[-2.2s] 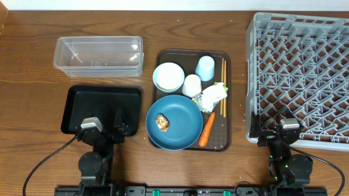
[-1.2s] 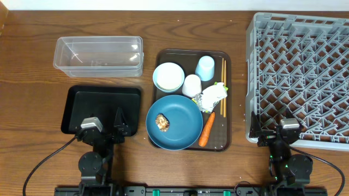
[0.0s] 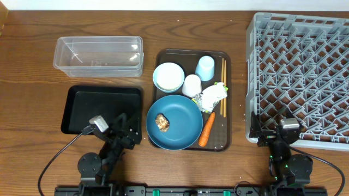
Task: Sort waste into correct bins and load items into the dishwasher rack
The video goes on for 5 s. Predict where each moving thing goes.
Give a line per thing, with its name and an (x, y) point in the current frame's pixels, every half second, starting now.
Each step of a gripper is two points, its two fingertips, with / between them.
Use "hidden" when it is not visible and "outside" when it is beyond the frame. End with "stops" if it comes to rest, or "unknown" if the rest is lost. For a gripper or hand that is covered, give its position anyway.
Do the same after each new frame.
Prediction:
blue plate: (174, 122) (174, 122) (174, 122) (174, 122) (174, 122) (174, 122) (174, 122) (173, 122) (172, 120) (171, 117) (173, 114)
brown food scrap: (162, 122) (162, 122) (162, 122) hidden hidden (162, 122) (162, 122) (161, 122) (160, 119) (160, 115) (160, 114)
robot's left gripper: (127, 114)/(141, 115) (134, 115)/(150, 115) (164, 116)/(191, 123) (185, 111)/(211, 119) (189, 111)/(214, 118) (189, 116)/(210, 119) (188, 117)/(207, 120) (192, 118)/(204, 120) (197, 121)/(203, 122) (200, 119)/(201, 120) (200, 116)/(201, 116)

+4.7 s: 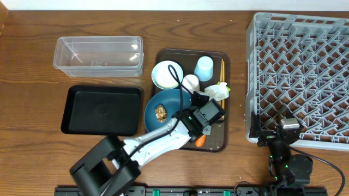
blue plate: (171, 116) (174, 113) (144, 111) (125, 108) (117, 103) (108, 99) (120, 102) (139, 107) (157, 109) (170, 108) (170, 112)
brown food scrap: (160, 113) (159, 114) hidden hidden hidden hidden hidden hidden (109, 113) stops
robot's left gripper: (200, 119)/(200, 119) (199, 114)/(200, 114) (170, 98)/(171, 98) (137, 82)/(137, 82) (109, 80)/(109, 80) (98, 83)/(98, 83) (103, 83)/(103, 83) (150, 99)/(150, 99) (181, 106)/(181, 106) (195, 110)/(195, 110) (189, 112)/(198, 114)

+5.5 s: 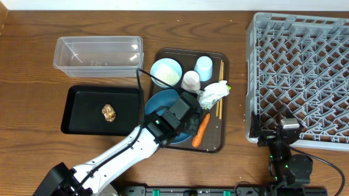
carrot: (201, 131) hidden hidden hidden hidden hidden hidden (208, 131) stops
robot's left gripper: (191, 117)/(202, 121) (201, 130)/(212, 137) (200, 138)/(211, 146) (197, 140)/(208, 148) (199, 140)/(209, 146) (201, 135)/(215, 143) (205, 131)/(221, 139) (209, 125)/(225, 132) (206, 130)/(222, 137) (207, 133)/(218, 137) (208, 134)/(214, 136)

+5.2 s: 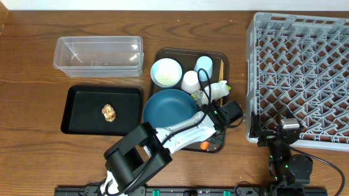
brown food scrap: (109, 113) (109, 113) (109, 113) (109, 113) (109, 113) (109, 113) (103, 119) (103, 119) (102, 117) hidden hidden
carrot: (208, 132) (213, 131) (178, 110) (118, 103) (115, 108) (116, 103) (122, 95) stops
robot's left gripper: (207, 134)/(213, 136) (215, 134)/(220, 136) (180, 107)/(186, 108) (113, 103)/(119, 100) (109, 112)/(113, 108) (111, 107)/(115, 103) (110, 108)/(117, 101) (111, 104)/(123, 96) (155, 95)/(174, 92) (153, 78)/(176, 79) (157, 68)/(180, 72)

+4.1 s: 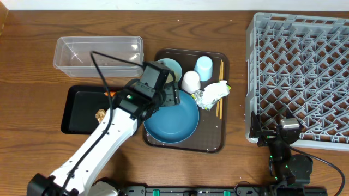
robot's left gripper: (159, 91)/(179, 90) (154, 71)/(177, 72) (158, 67)/(181, 71) (157, 65)/(180, 71) (160, 68)/(181, 73) (164, 72)/(185, 78) (166, 75)/(184, 81) (169, 75)/(182, 79) (174, 77)/(187, 81) (174, 77)/(182, 80) (177, 78)/(180, 79)

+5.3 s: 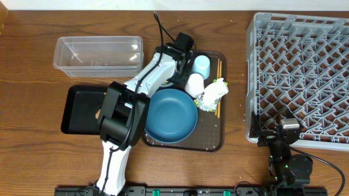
robot's left gripper: (178, 78)/(179, 79) (178, 77)/(179, 77) (181, 71)/(181, 71) (177, 72)/(187, 75) (176, 77)/(186, 81) (174, 79)/(184, 82) (175, 78)/(181, 81) (178, 79)/(178, 79) (178, 78)/(178, 79) (179, 76)/(179, 77) (185, 78)/(186, 78)

